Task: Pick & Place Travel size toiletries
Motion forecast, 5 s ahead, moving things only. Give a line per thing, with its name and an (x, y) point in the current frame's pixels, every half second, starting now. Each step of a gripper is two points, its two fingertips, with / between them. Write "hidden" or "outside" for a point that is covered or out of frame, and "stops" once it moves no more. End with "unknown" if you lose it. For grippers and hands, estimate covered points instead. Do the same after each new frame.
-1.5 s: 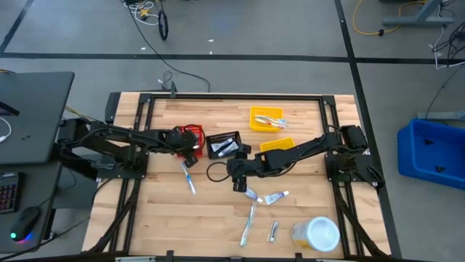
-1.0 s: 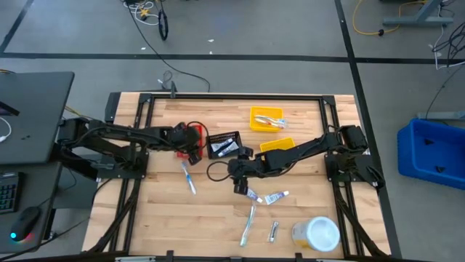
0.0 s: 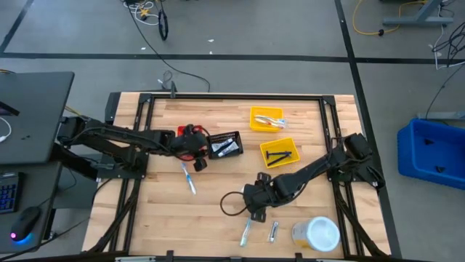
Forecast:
white and purple toothpaste tube: hidden hidden (250, 192) (248, 191) (245, 190) (240, 188) (238, 188) (235, 188) (232, 185) stops
wrapped white and teal toothbrush: (248, 225) (250, 222) (252, 220) (249, 216) (247, 217) (243, 216) (241, 217) (237, 217) (234, 213) (232, 212) (230, 212)
robot's left gripper: (209, 144)/(211, 150) (210, 145)/(212, 151) (210, 145)/(212, 151) (210, 145)/(212, 151) (212, 150)/(213, 156) (226, 174)/(224, 181) (231, 180)/(227, 190) (230, 179)/(225, 188) stops
robot's right gripper: (251, 205)/(253, 192) (255, 203)/(257, 192) (256, 199)/(258, 191) (256, 197)/(257, 192) (250, 195)/(251, 190) (247, 193)/(247, 188) (245, 193)/(246, 188) (241, 193)/(242, 189) (239, 191)/(240, 186) stops

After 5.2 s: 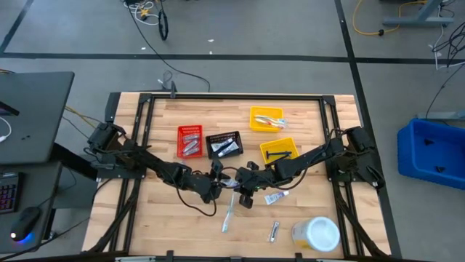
white and purple toothpaste tube: (231, 183) (232, 174) (232, 166) (232, 157) (229, 148) (227, 147) stops
robot's left gripper: (230, 178)/(228, 184) (229, 180)/(229, 181) (229, 178)/(229, 179) (228, 152)/(228, 154) (222, 146)/(223, 148) (225, 145)/(226, 152) (219, 151)/(220, 159) (212, 158)/(212, 166) (210, 161)/(211, 169) (210, 158)/(211, 167) (210, 156)/(211, 165)
robot's right gripper: (235, 190)/(236, 186) (234, 191)/(236, 185) (242, 194)/(245, 183) (244, 200)/(248, 187) (244, 200)/(248, 188) (245, 200)/(247, 188) (245, 205)/(243, 193) (238, 207)/(234, 196) (237, 209)/(233, 199) (258, 219)/(253, 208) (254, 216)/(247, 202)

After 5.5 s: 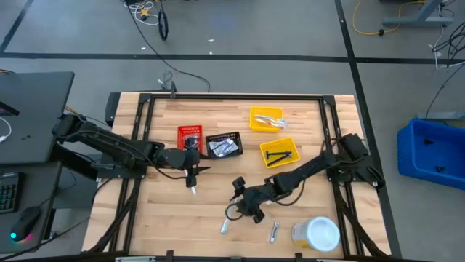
wrapped white and teal toothbrush: (230, 214) (230, 215) (230, 211) (239, 196) (264, 161) (273, 122) (272, 120) (271, 120) (272, 120) hidden (272, 120)
robot's left gripper: (210, 159)/(211, 168) (210, 159)/(211, 168) (210, 159)/(211, 167) (210, 158)/(211, 166) (210, 157)/(211, 165) (210, 155)/(211, 164) (210, 156)/(211, 165) (210, 156)/(211, 165) (210, 156)/(211, 165) (210, 167)/(210, 176) (210, 169)/(209, 177)
robot's right gripper: (237, 211)/(231, 201) (237, 210)/(232, 201) (237, 209)/(236, 206) (237, 201)/(236, 199) (267, 168)/(267, 166) (285, 132)/(286, 131) (280, 128)/(281, 126) (273, 126)/(276, 124) (275, 125)/(280, 120) (258, 147)/(260, 142) (249, 187)/(247, 177)

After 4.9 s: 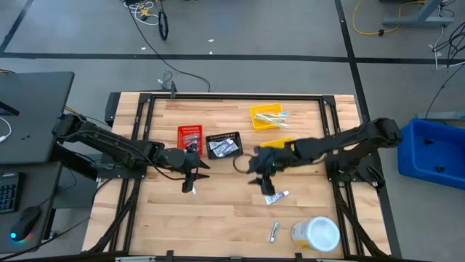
silver nail clipper: (273, 231) (273, 231) (273, 231) (273, 231) (273, 231) (273, 231) (271, 229) (261, 224) (247, 195) (233, 167) (225, 155)
robot's left gripper: (210, 169)/(209, 177) (210, 167)/(210, 176) (210, 166)/(210, 174) (210, 163)/(211, 172) (210, 162)/(211, 170) (210, 162)/(211, 170) (210, 163)/(211, 171) (210, 162)/(211, 170) (210, 162)/(211, 169) (210, 155)/(213, 160) (213, 151)/(216, 155)
robot's right gripper: (248, 182)/(247, 172) (253, 208)/(250, 196) (265, 234)/(258, 224) (272, 236)/(262, 230) (279, 239)/(269, 233) (277, 233)/(268, 228) (276, 229)/(270, 226) (262, 224)/(260, 221) (235, 182)/(235, 179) (227, 158)/(228, 155) (223, 157)/(224, 154)

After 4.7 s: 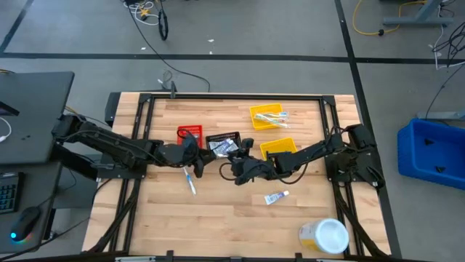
silver nail clipper: (227, 155) (224, 155) (221, 156) (220, 155) (214, 152) (190, 140) (192, 142) (191, 143) hidden hidden hidden
robot's left gripper: (212, 153)/(216, 158) (213, 150)/(217, 155) (215, 150)/(218, 155) (217, 152)/(218, 153) (214, 153)/(214, 154) (188, 137)/(190, 137) (190, 144)/(192, 145) (190, 145)/(193, 147) (190, 144)/(195, 148) (201, 140)/(206, 146) (202, 140)/(207, 145)
robot's right gripper: (228, 156)/(228, 153) (223, 158)/(224, 154) (221, 156)/(221, 152) (220, 155)/(221, 152) (221, 159)/(223, 149) (222, 160)/(224, 149) (222, 159)/(224, 150) (223, 159)/(224, 151) (222, 159)/(224, 151) (229, 185)/(228, 175) (270, 200)/(269, 190)

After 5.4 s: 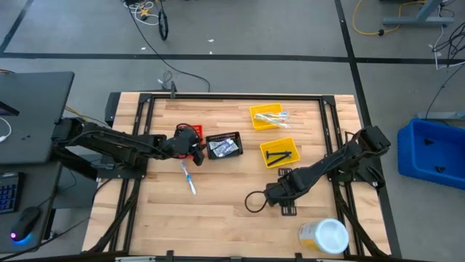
robot's left gripper: (203, 140)/(208, 145) (203, 140)/(208, 145) (203, 140)/(208, 145) (203, 140)/(208, 145) (203, 140)/(208, 145) (203, 140)/(208, 145) (203, 140)/(208, 145) (207, 162)/(208, 168) (194, 180)/(191, 186) (191, 177)/(186, 186) (190, 180)/(187, 185)
robot's right gripper: (283, 200)/(282, 191) (280, 202)/(279, 189) (280, 200)/(279, 193) (271, 199)/(270, 196) (234, 176)/(235, 173) (227, 149)/(227, 145) (228, 148)/(229, 141) (221, 165)/(222, 153) (222, 173)/(223, 164) stops

